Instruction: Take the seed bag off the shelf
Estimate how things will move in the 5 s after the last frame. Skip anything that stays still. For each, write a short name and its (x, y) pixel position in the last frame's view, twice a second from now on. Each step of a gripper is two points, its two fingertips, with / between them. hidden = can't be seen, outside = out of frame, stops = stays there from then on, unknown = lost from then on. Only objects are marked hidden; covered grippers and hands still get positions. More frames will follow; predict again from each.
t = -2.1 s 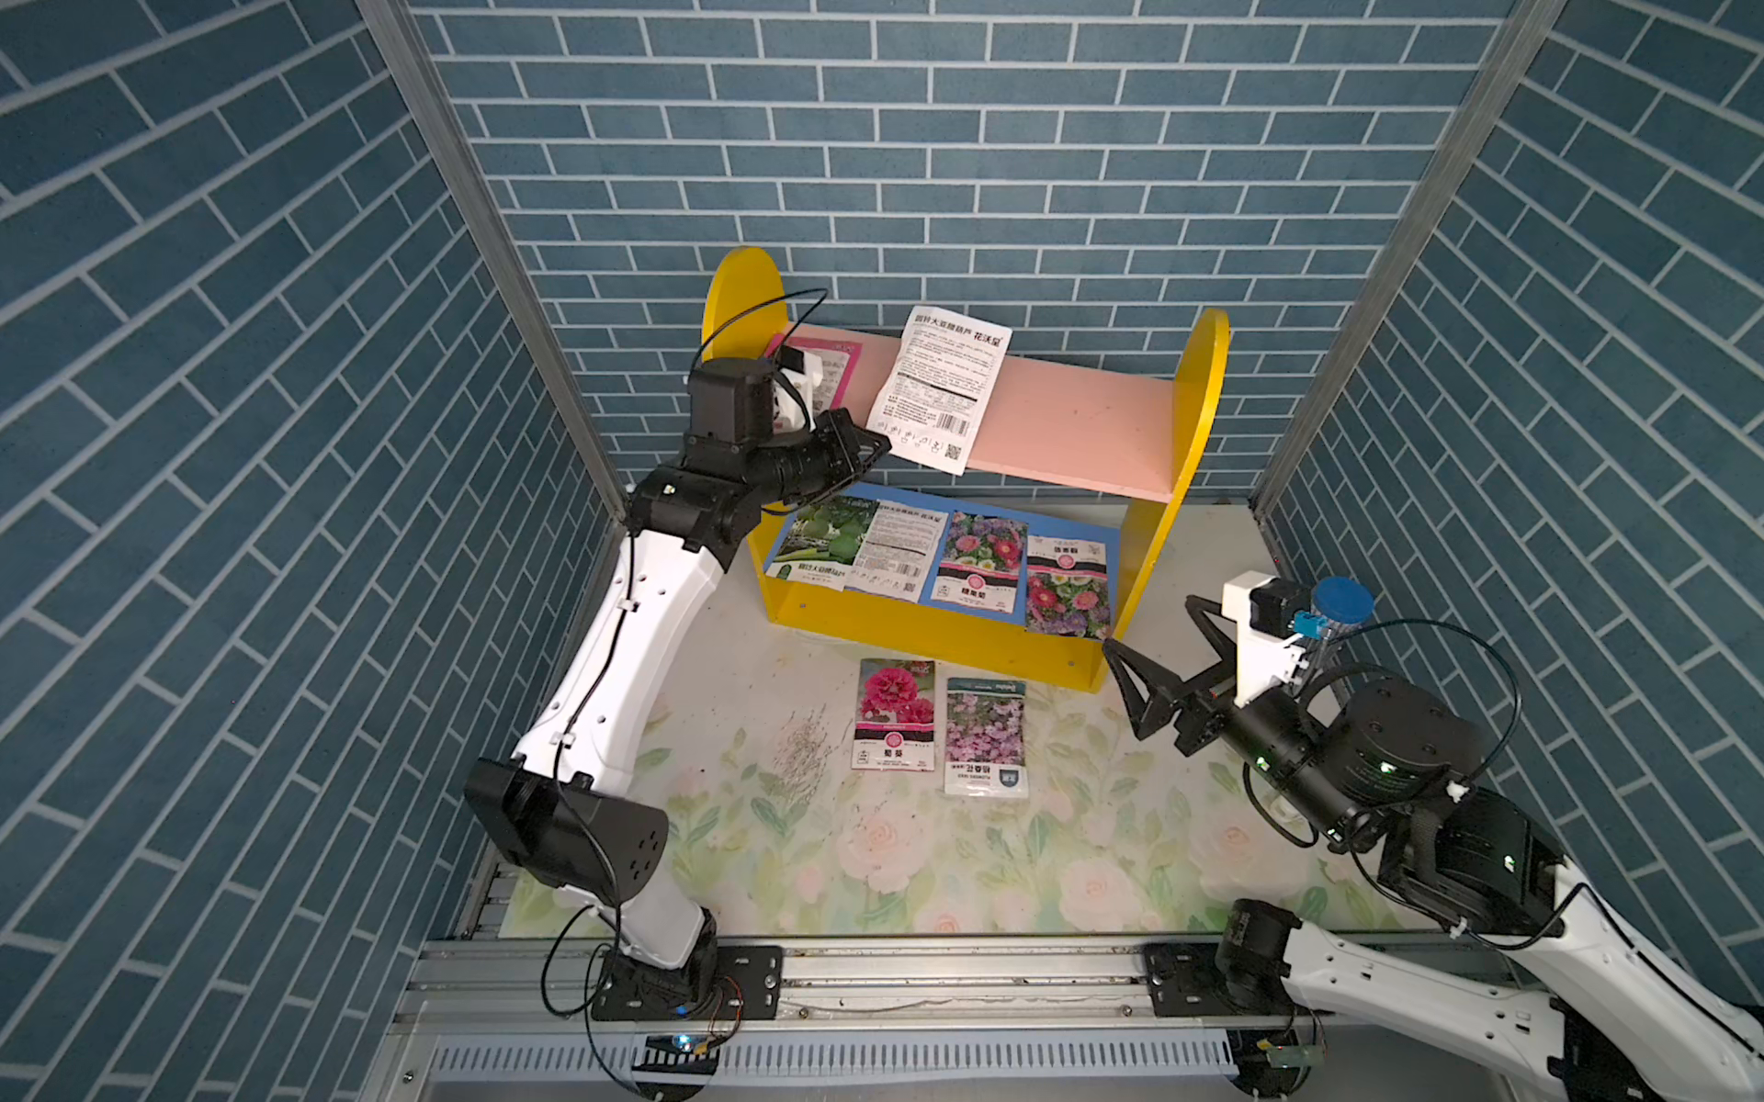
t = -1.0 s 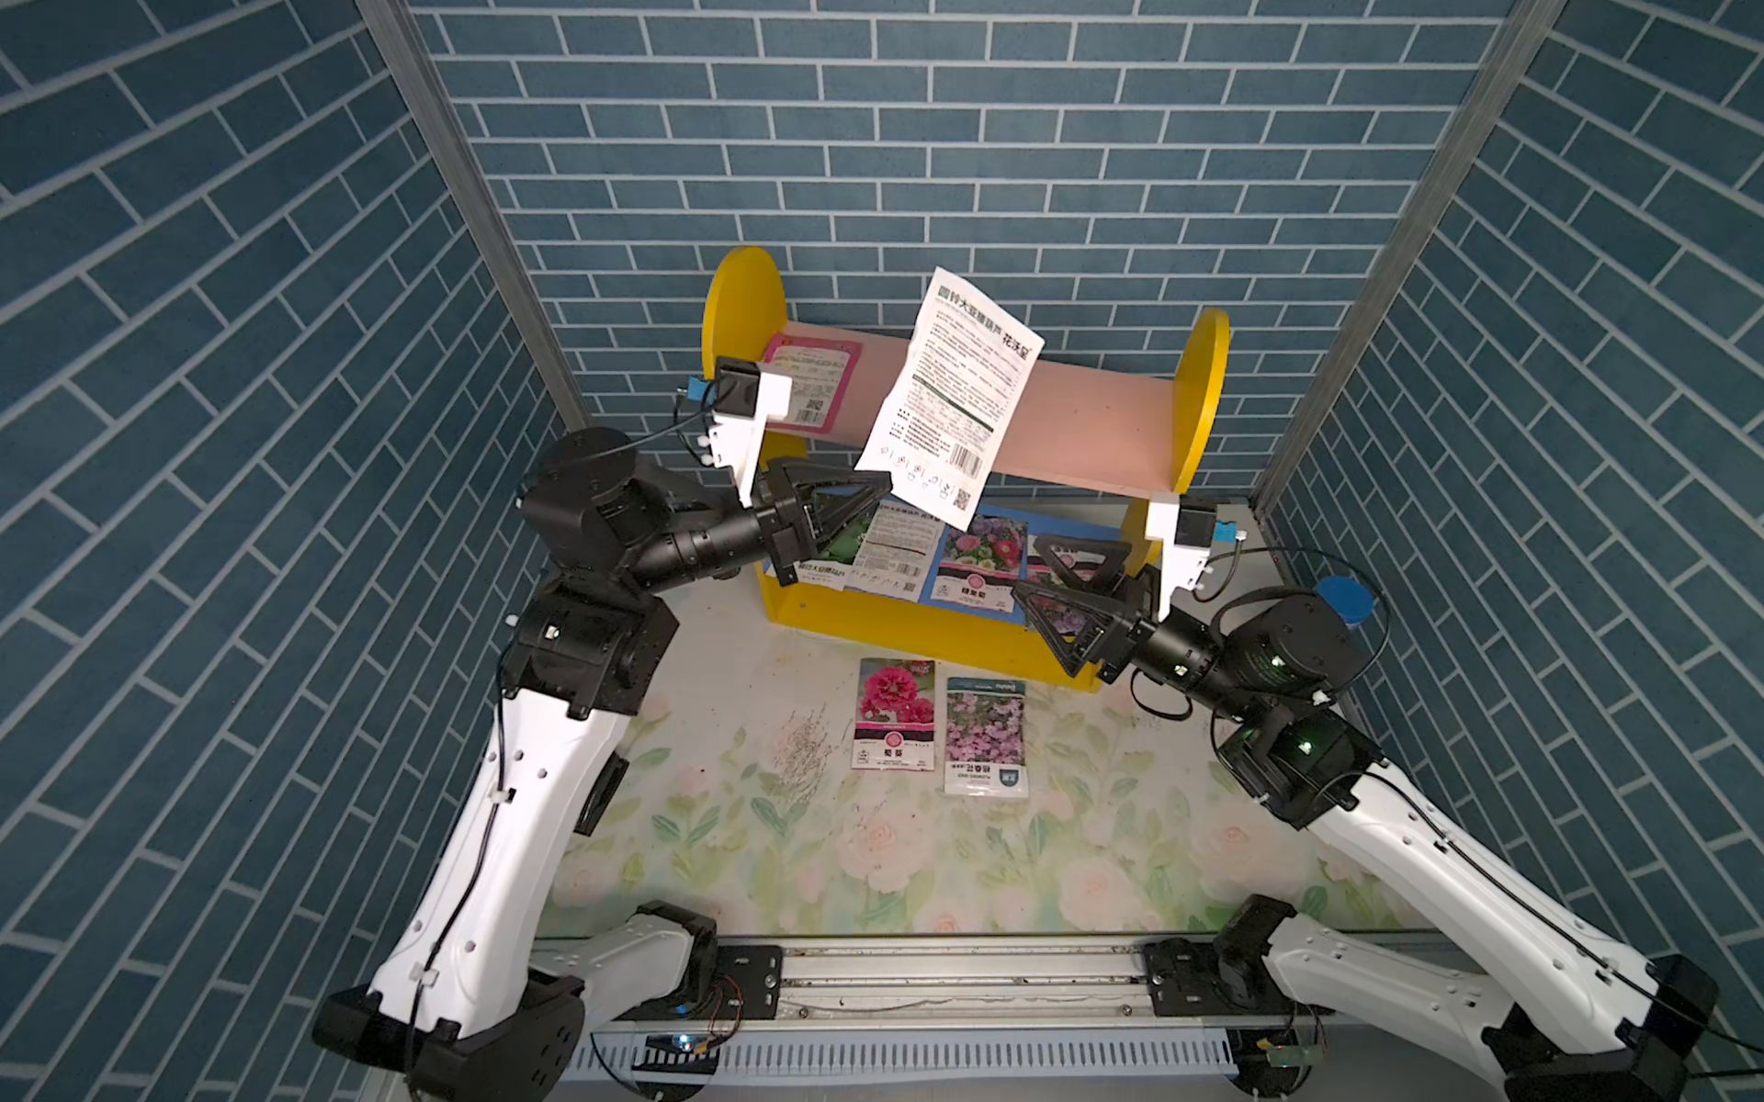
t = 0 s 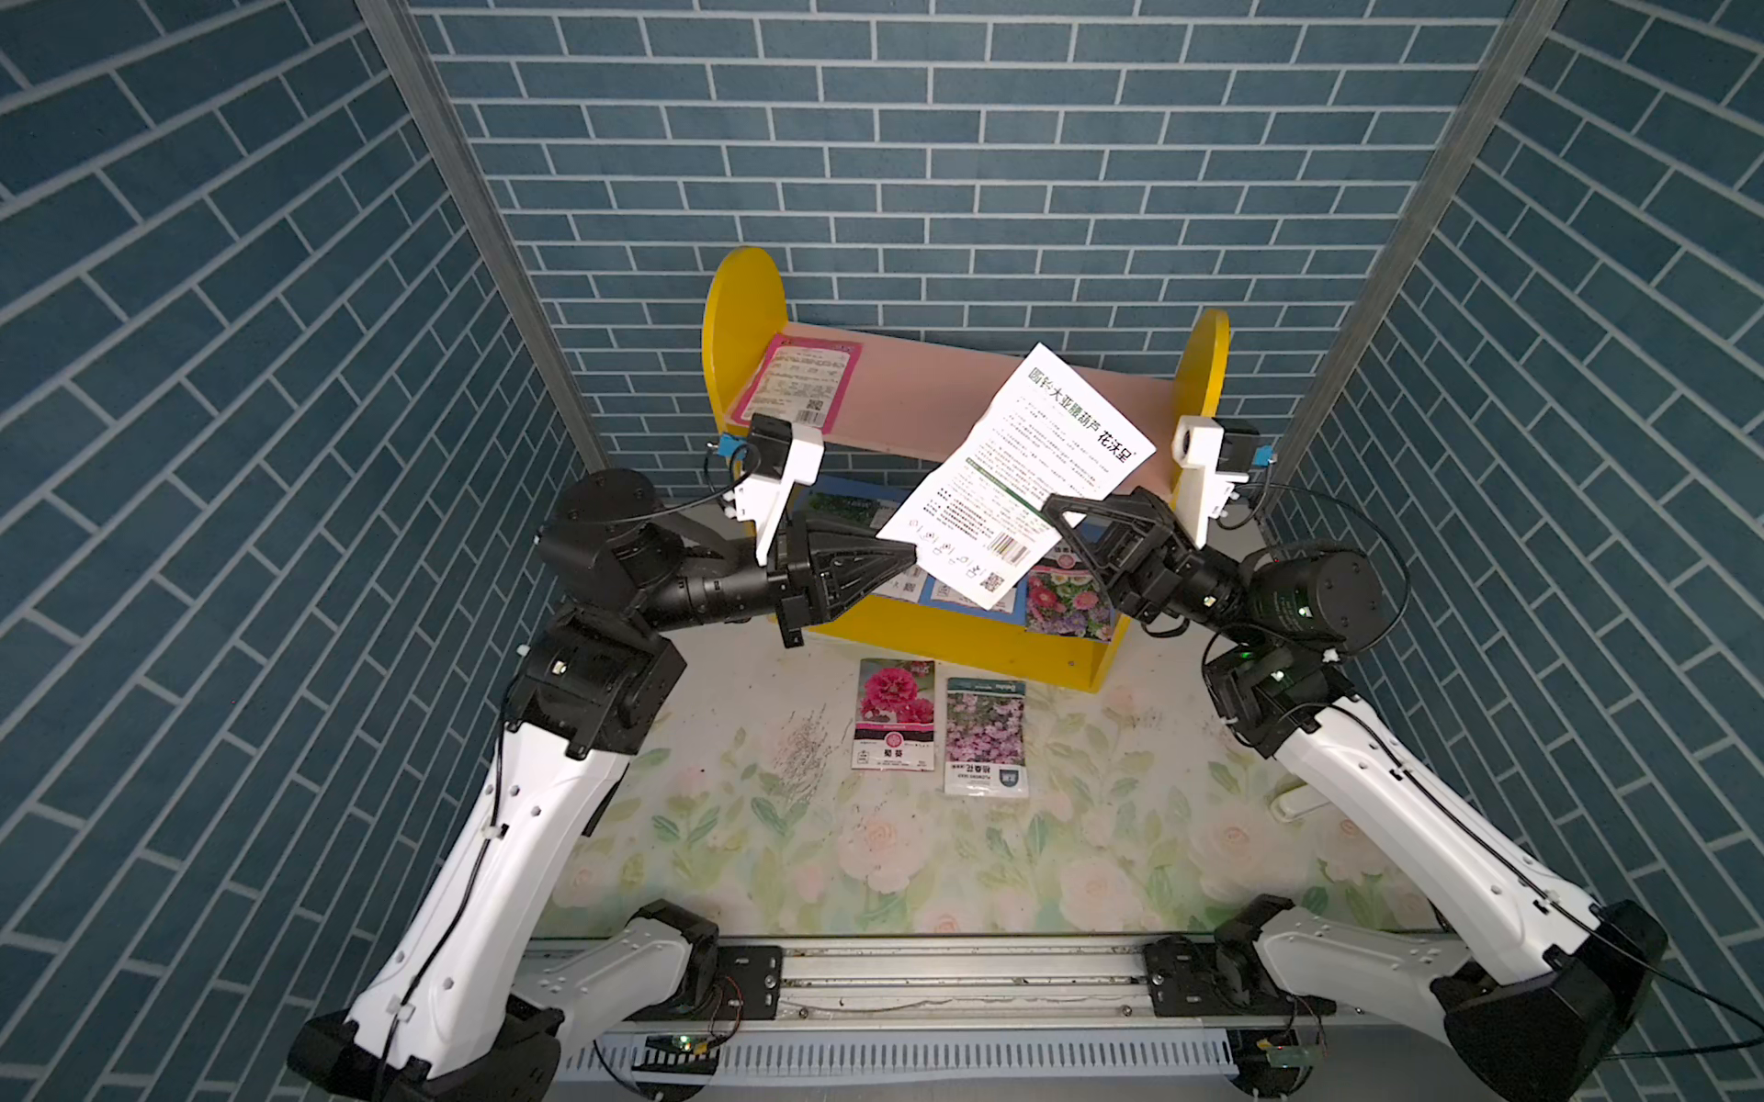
white seed bag with printed text: (1017, 477) (969, 566) (922, 654) (841, 700) (799, 697) (808, 708) stops
robot's left gripper: (910, 544)/(912, 553) (862, 534)/(910, 582) (792, 606)/(861, 636) (742, 657)/(819, 680) (731, 676)/(811, 696) (737, 676)/(815, 696) (738, 675)/(816, 695) (742, 677)/(818, 697) (754, 667)/(829, 687) (800, 566)/(872, 582) (838, 420)/(912, 430)
robot's right gripper: (1048, 501)/(1048, 499) (1049, 555)/(1049, 554) (960, 659)/(960, 658) (862, 699)/(863, 698) (812, 692)/(813, 692) (824, 704)/(825, 703) (831, 700)/(842, 698) (837, 698)/(858, 694) (841, 698)/(867, 689) (880, 706)/(922, 664) (962, 690)/(1009, 634)

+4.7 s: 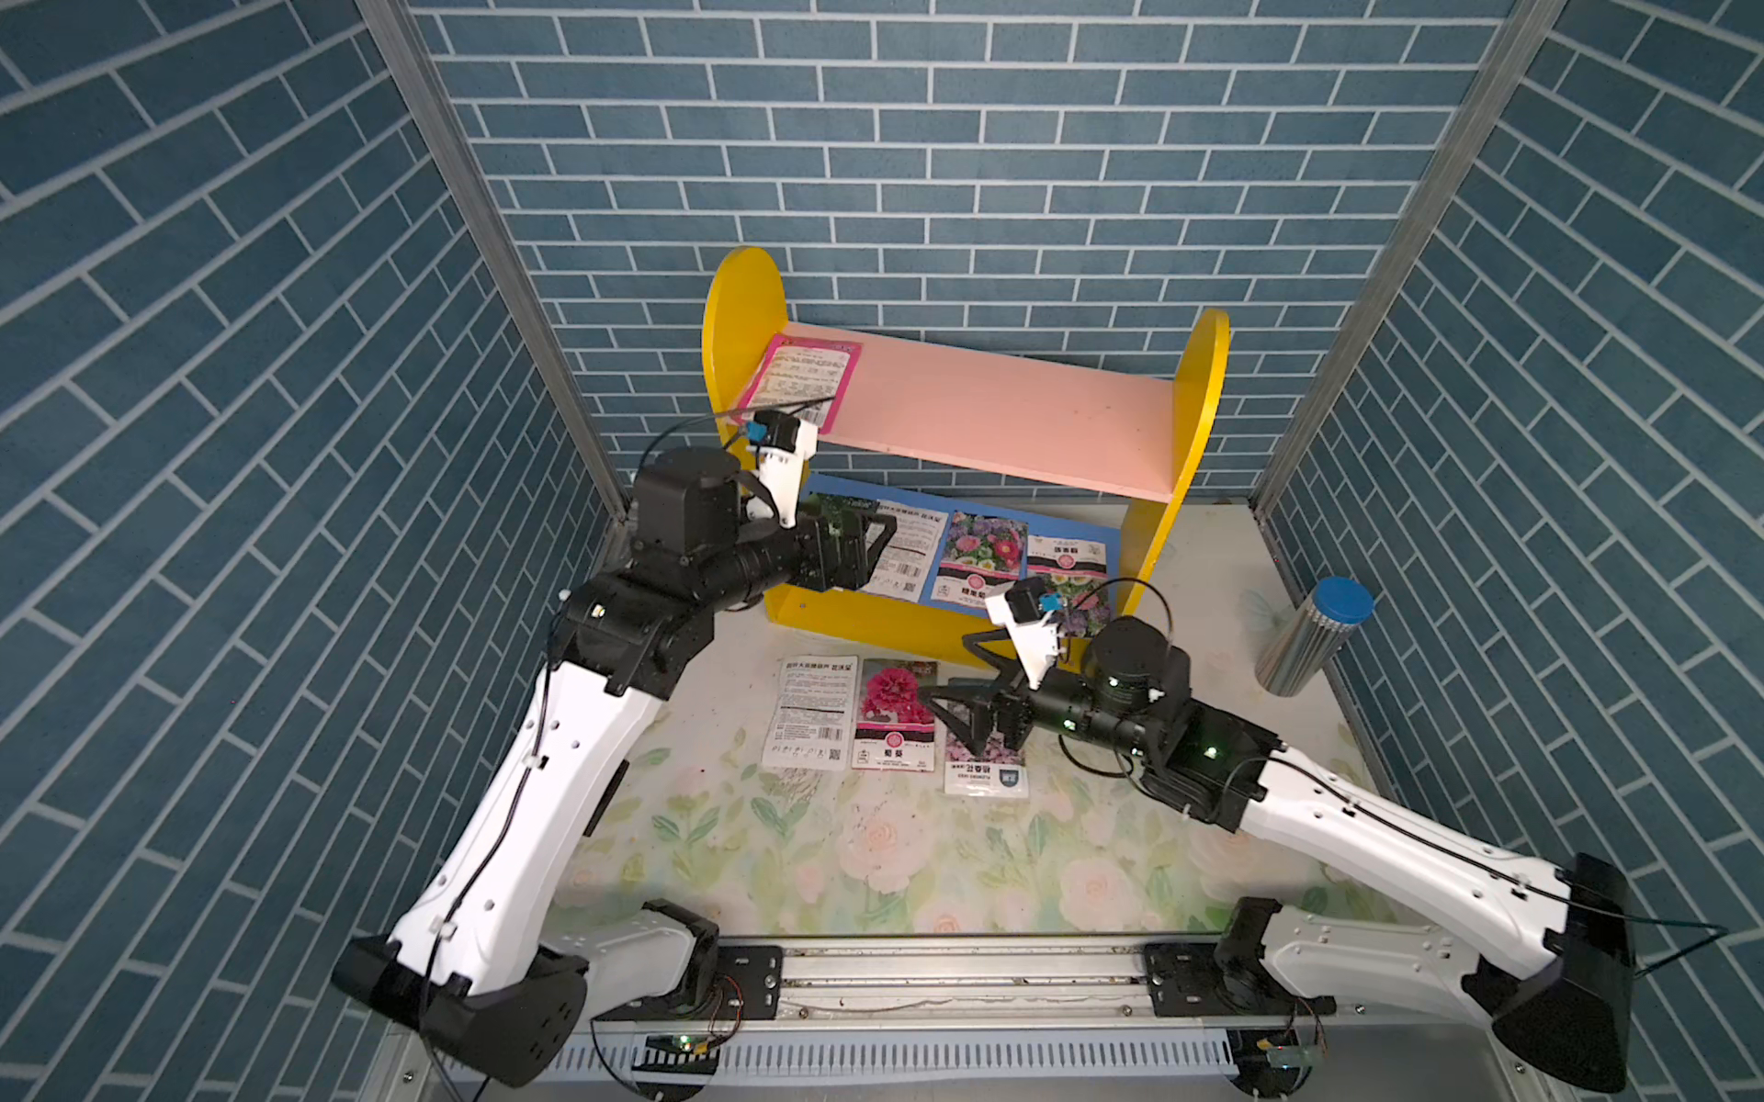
pink-bordered seed bag: (797, 383) (797, 383) (797, 383) hidden hidden hidden (863, 408) stops
robot's left gripper: (822, 511)/(893, 524) (828, 365)/(908, 373) (807, 360)/(891, 365) (793, 353)/(876, 358) (789, 366)/(870, 372) (815, 382)/(895, 391) (847, 398)/(925, 403) (810, 336)/(900, 334) (765, 405)/(854, 392) (806, 476)/(883, 458) (818, 463)/(891, 438)
robot's right gripper: (919, 694)/(962, 643) (983, 687)/(1034, 630) (1033, 680)/(1092, 626) (1035, 683)/(1095, 631) (1031, 689)/(1091, 638) (1028, 691)/(1087, 640) (1035, 694)/(1093, 641) stops

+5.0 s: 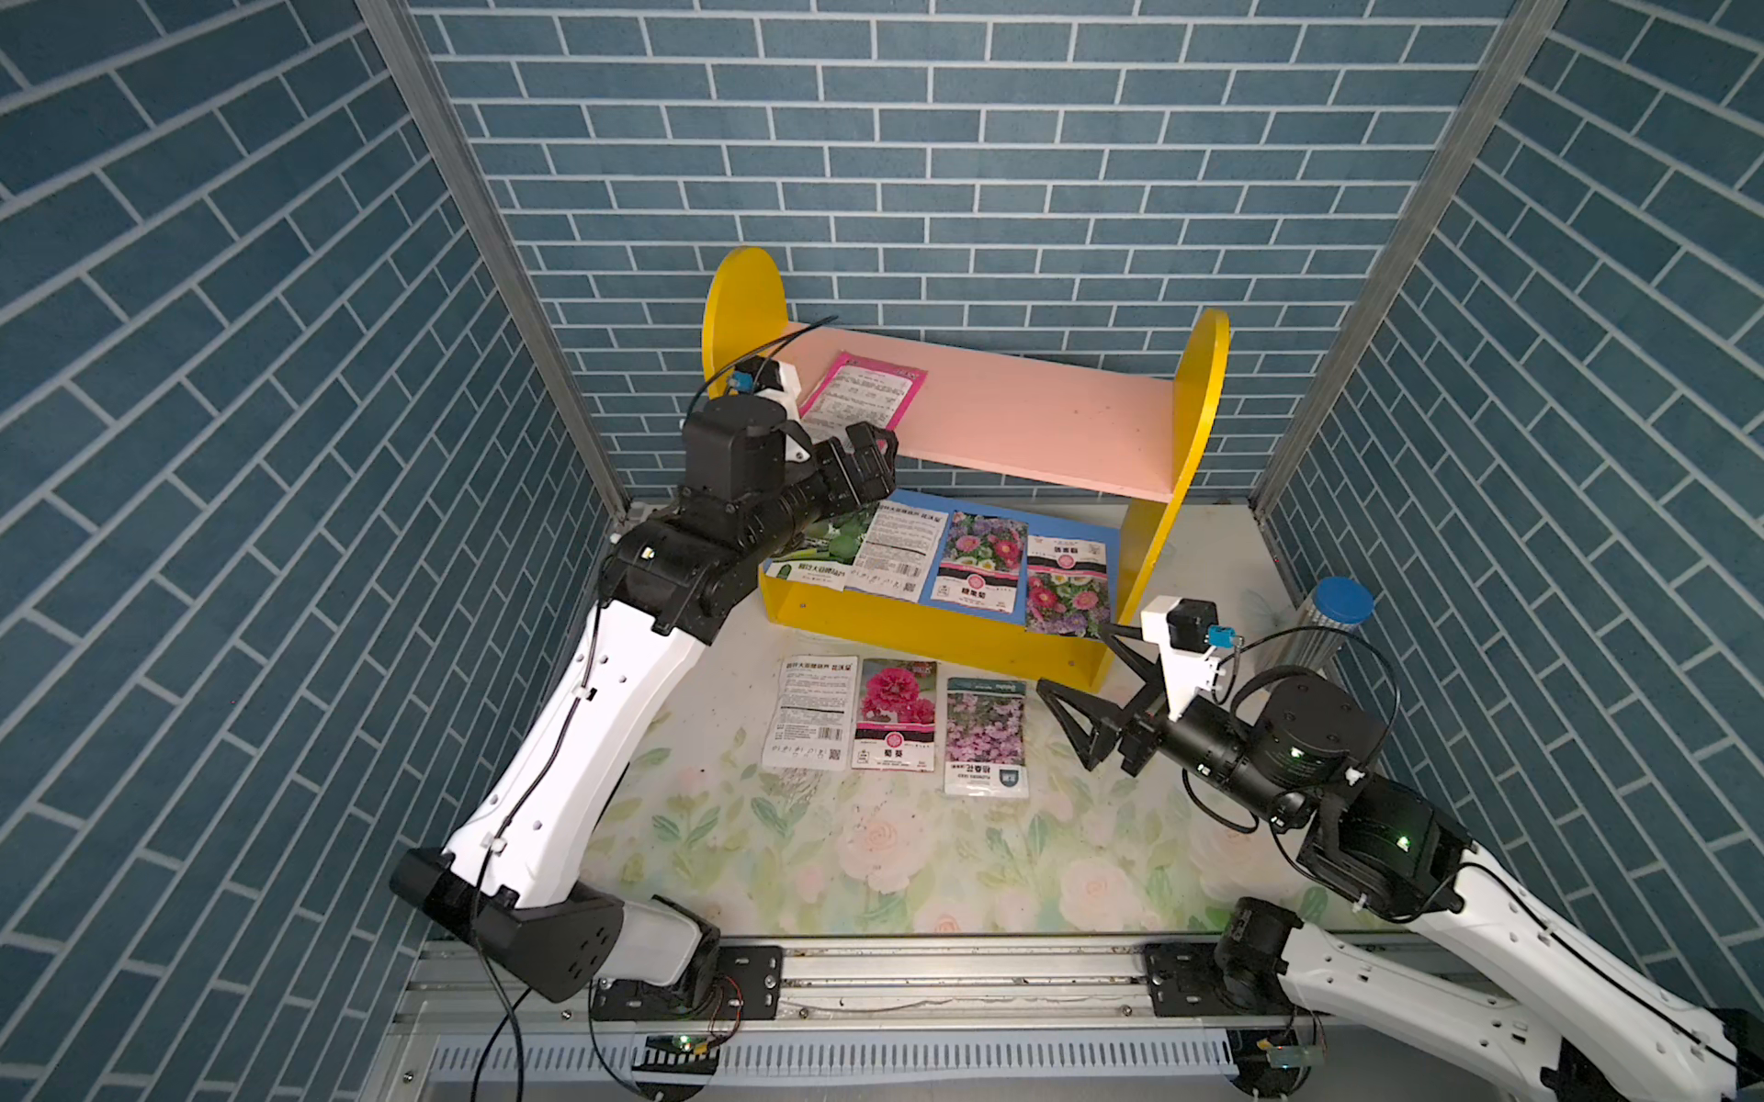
pink-bordered seed bag: (857, 405) (857, 405) (860, 405) (874, 405) (901, 405) (929, 405) (940, 394) (997, 441) (1032, 484) (1038, 525) (1022, 572)
robot's left gripper: (818, 463)/(891, 438) (791, 458)/(857, 424) (798, 448)/(840, 421) (809, 429)/(824, 419) (832, 413)/(834, 411) (860, 406)/(862, 405) (867, 398)/(869, 398) (915, 442)/(916, 443) (928, 502)/(929, 503) (927, 505)/(945, 520) (909, 515)/(951, 555)
robot's right gripper: (1040, 684)/(1097, 629) (1050, 684)/(1107, 630) (1047, 682)/(1106, 629) (1038, 682)/(1097, 630) (1028, 681)/(1080, 629) (1019, 663)/(1063, 621) (1026, 617)/(1045, 589) (1033, 583)/(1030, 556) (1064, 556)/(1046, 526) (1057, 550)/(1056, 549) (1044, 612)/(1043, 610)

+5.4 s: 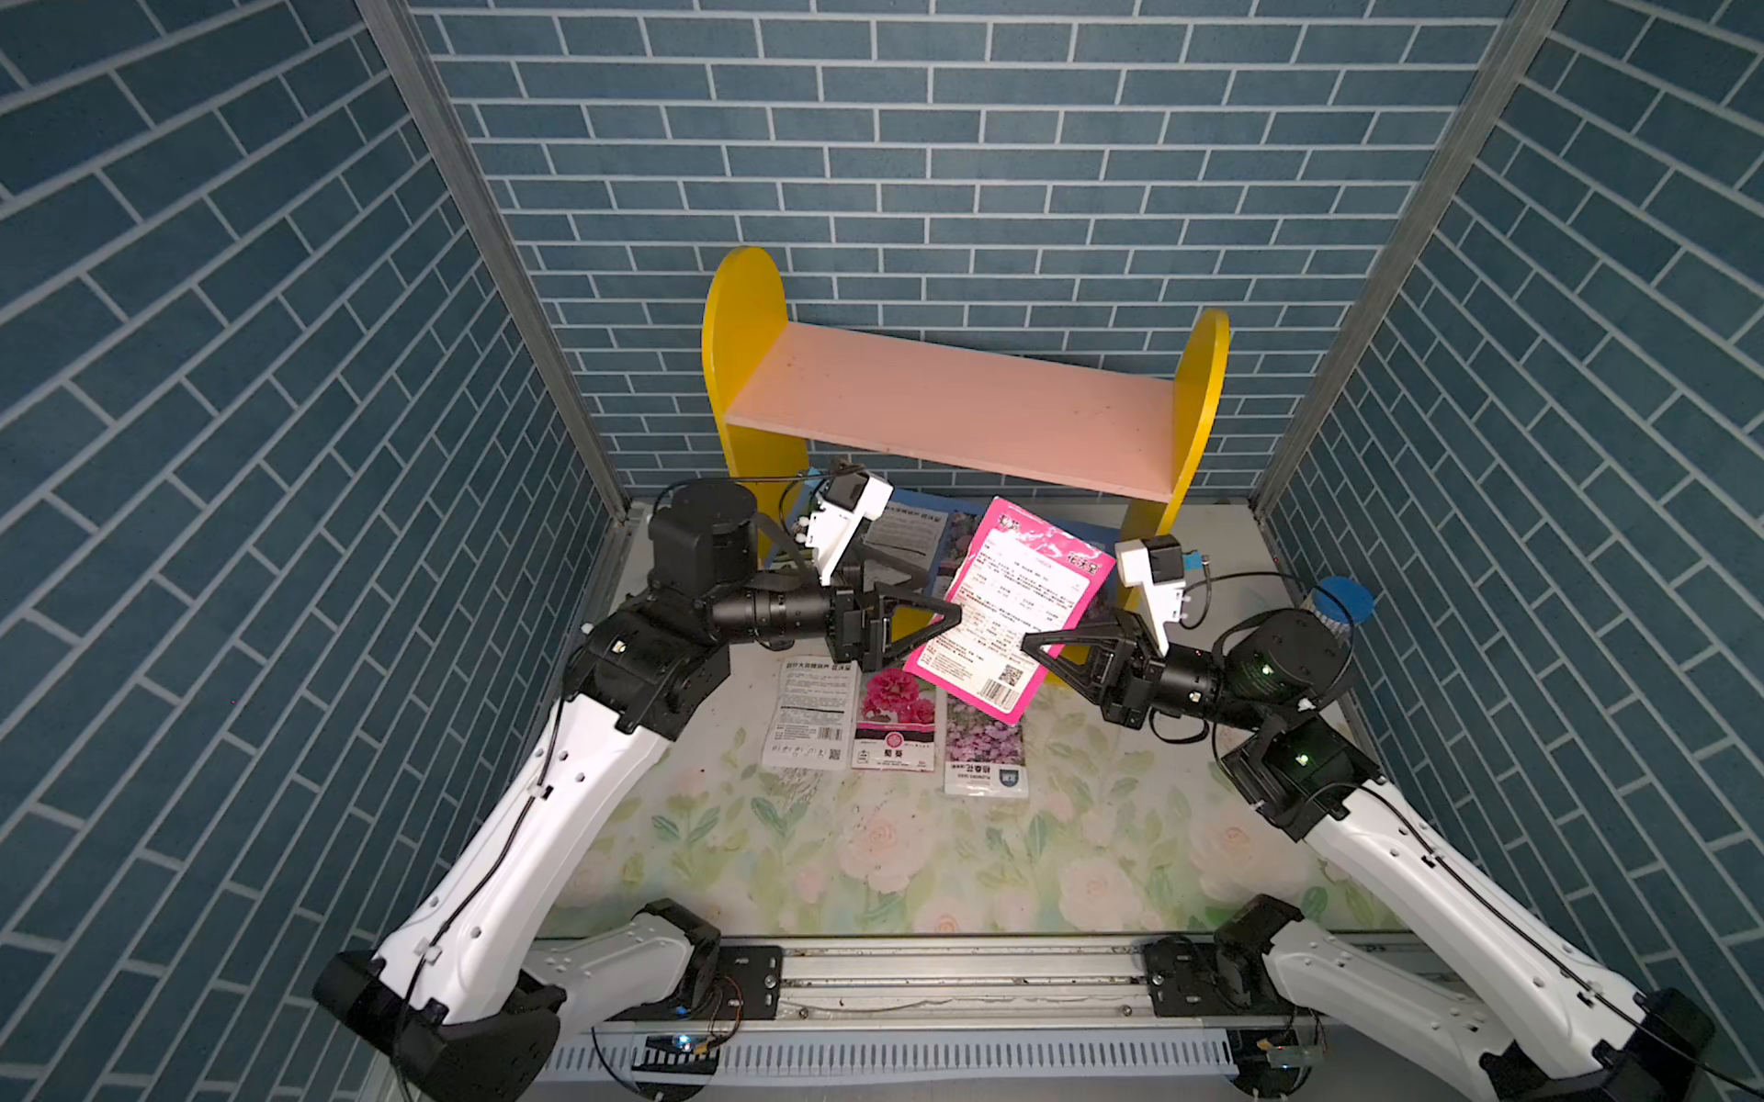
pink-bordered seed bag: (1009, 609) (1003, 617) (1005, 614) (1006, 612) (984, 634) (860, 680) (812, 682) (764, 684) (717, 686) stops
robot's left gripper: (928, 576)/(958, 614) (965, 627)/(966, 628) (968, 624)/(969, 627) (963, 612)/(971, 622) (846, 614)/(910, 645) (728, 673)/(813, 686) (684, 701)/(776, 705) (678, 710)/(771, 709) (689, 715)/(780, 716) (691, 713)/(781, 715) (701, 705)/(790, 706)
robot's right gripper: (1026, 639)/(1026, 638) (1017, 650)/(1017, 646) (1047, 642)/(1045, 630) (1041, 634)/(1040, 632) (1016, 651)/(1016, 650) (888, 686)/(889, 685) (778, 676)/(779, 676) (747, 686)/(748, 686) (728, 694)/(729, 694) (730, 701)/(749, 705) (751, 683)/(785, 681)

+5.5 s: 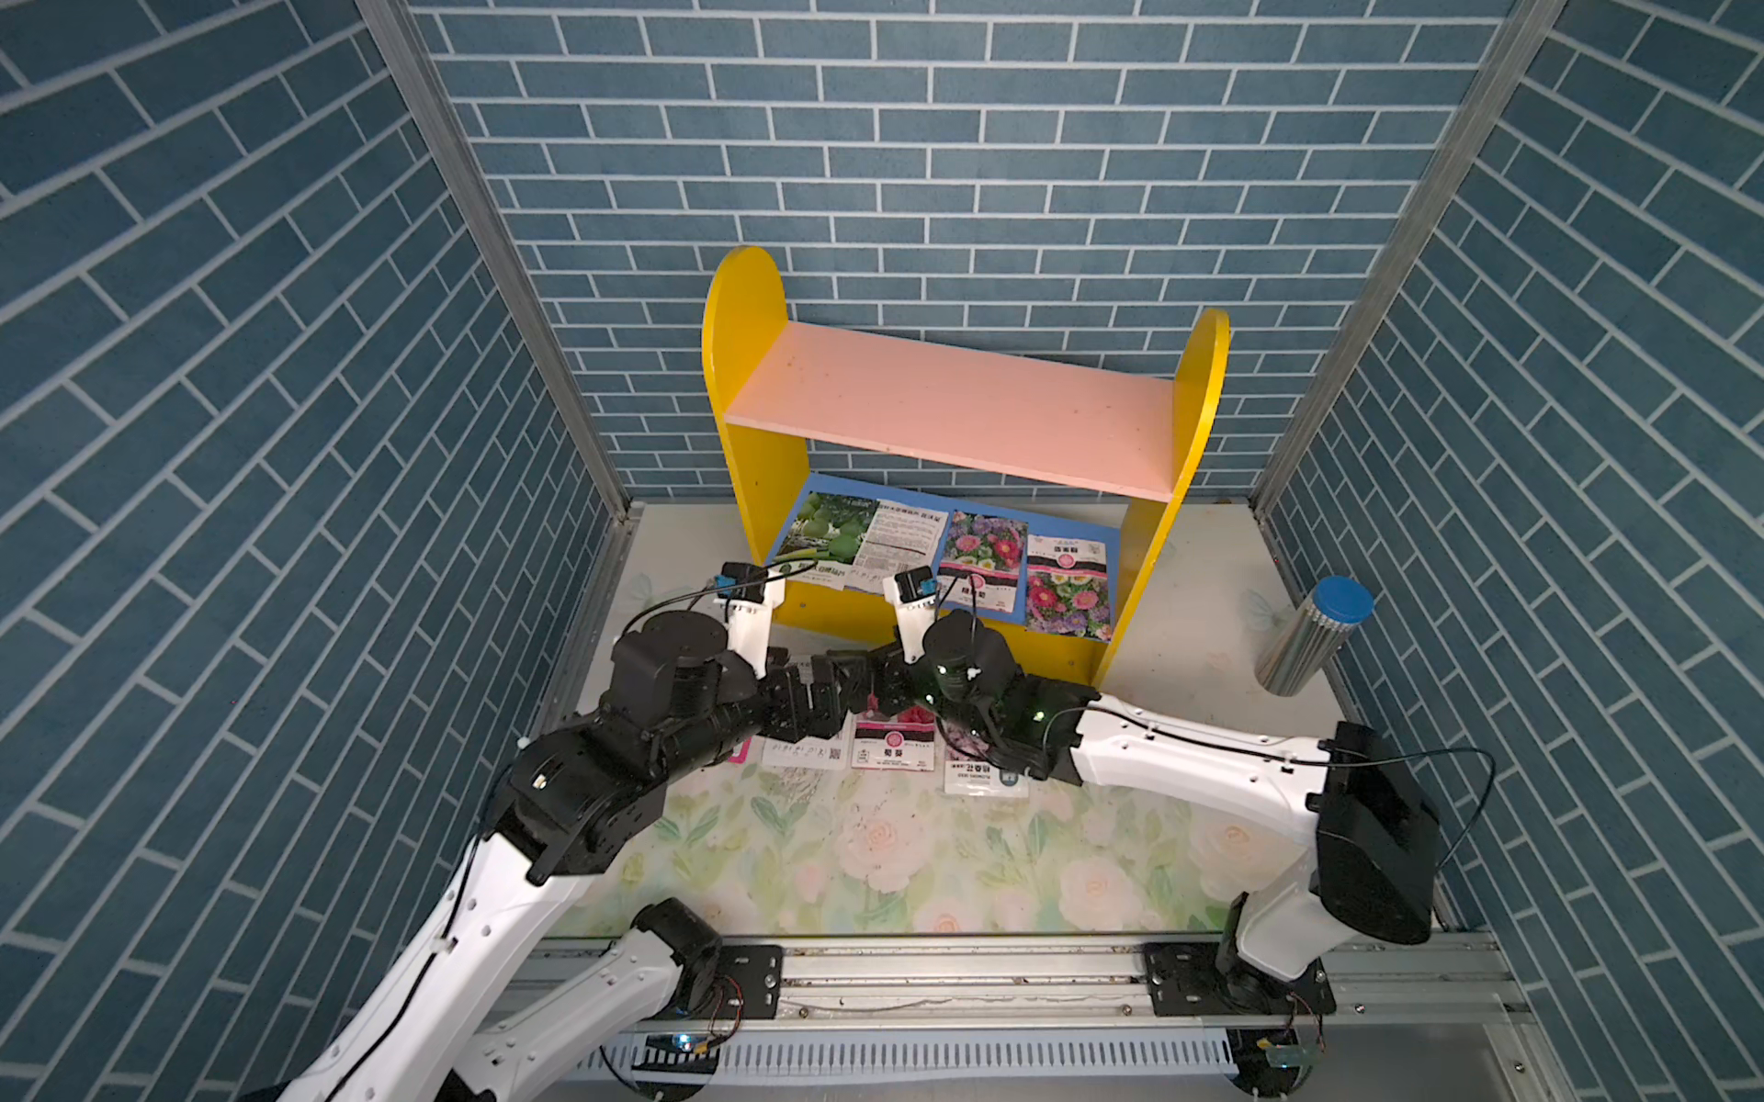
robot's left gripper: (791, 655)/(865, 666) (860, 643)/(919, 662) (865, 649)/(921, 667) (869, 654)/(925, 671) (879, 648)/(934, 663) (942, 649)/(990, 645) (977, 668)/(1020, 654) (1010, 642)/(1041, 629) (1024, 634)/(1045, 624) (1039, 627)/(1041, 626) (1010, 628)/(1012, 628)
robot's right gripper: (828, 656)/(892, 632) (979, 614)/(1049, 606) (1033, 612)/(1089, 613) (1026, 619)/(1081, 621) (1019, 625)/(1075, 627) (1036, 625)/(1104, 620) (1073, 673)/(1137, 654) (1085, 686)/(1149, 666) (1091, 687)/(1156, 668) (1097, 693)/(1162, 674) (1075, 700)/(1128, 681)

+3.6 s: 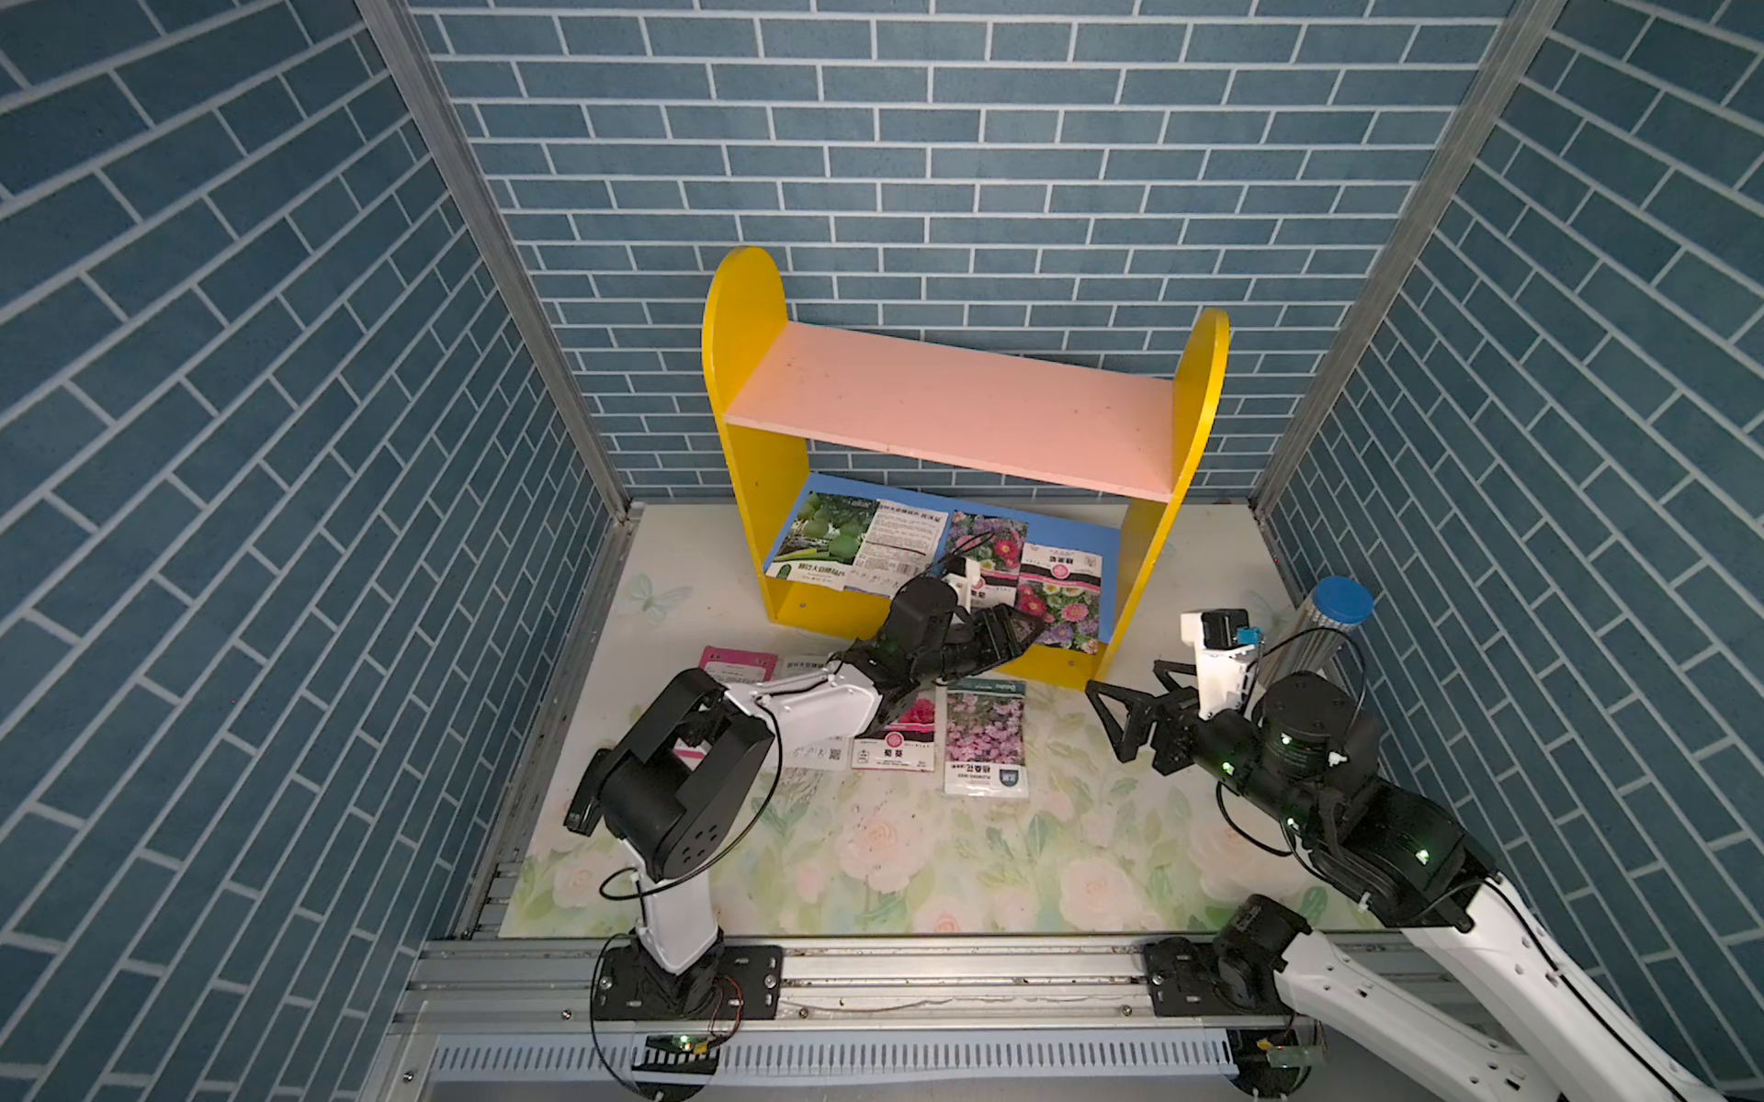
seed bag with multicoloured flowers: (1058, 595) (1055, 591) (1051, 587) (1040, 593) (1035, 622) (1049, 633) (1056, 665) (1058, 726) (1083, 776) stops
robot's left gripper: (1015, 637)/(1043, 624) (1029, 631)/(1044, 624) (1036, 630)/(1039, 629) (998, 639)/(1001, 639) (972, 678)/(974, 680) (990, 690)/(991, 692) (958, 650)/(1004, 681) (889, 656)/(951, 693) (873, 695)/(934, 731) (870, 715)/(928, 754) (869, 717)/(926, 758)
robot's right gripper: (1087, 686)/(1151, 667) (1094, 687)/(1159, 668) (1095, 699)/(1159, 681) (1066, 699)/(1115, 679) (1076, 671)/(1085, 645) (1079, 654)/(1078, 648) (1077, 668)/(1077, 667) (1076, 731)/(1076, 731) (1095, 776)/(1096, 776) (1098, 768)/(1100, 768) (1108, 776)/(1110, 776)

